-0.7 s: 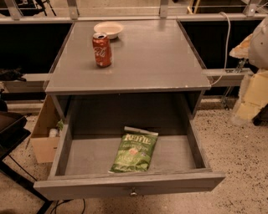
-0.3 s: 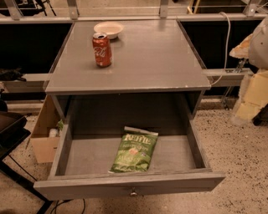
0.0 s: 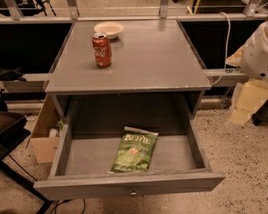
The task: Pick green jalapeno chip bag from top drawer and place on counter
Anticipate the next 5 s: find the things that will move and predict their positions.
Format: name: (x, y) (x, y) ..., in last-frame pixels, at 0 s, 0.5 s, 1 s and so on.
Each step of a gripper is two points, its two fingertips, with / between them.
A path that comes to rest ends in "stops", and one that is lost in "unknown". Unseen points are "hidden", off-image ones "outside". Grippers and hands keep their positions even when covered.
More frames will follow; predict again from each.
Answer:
green jalapeno chip bag: (134, 151) (134, 151) (134, 151) (134, 151) (134, 151) (134, 151) (134, 151) (134, 152) (134, 153) (134, 153) (146, 137)
robot gripper: (232, 125)/(227, 62) (203, 149)/(205, 88) (169, 158)/(175, 110) (152, 155)/(159, 113) (140, 160)/(148, 122) (131, 164)/(140, 129) (127, 166)/(136, 137) (127, 166)/(134, 146) (129, 161)/(131, 155) (131, 158)/(132, 155) (143, 142)/(145, 138)

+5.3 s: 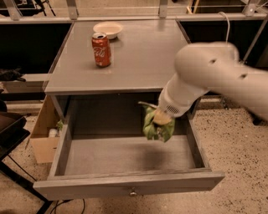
green jalapeno chip bag: (158, 122) (178, 96) (179, 71) (172, 47) (165, 22) (167, 43) (165, 46) (162, 52) (154, 65) stops
robot gripper: (155, 126)/(157, 121) (175, 98)/(175, 93) (176, 73)/(176, 68) (169, 49)/(169, 44) (162, 24)/(161, 20) (164, 45)/(163, 41) (161, 48)/(161, 41) (159, 52)/(160, 37) (156, 56)/(161, 28) (159, 50)/(166, 22) (167, 42)/(178, 18)

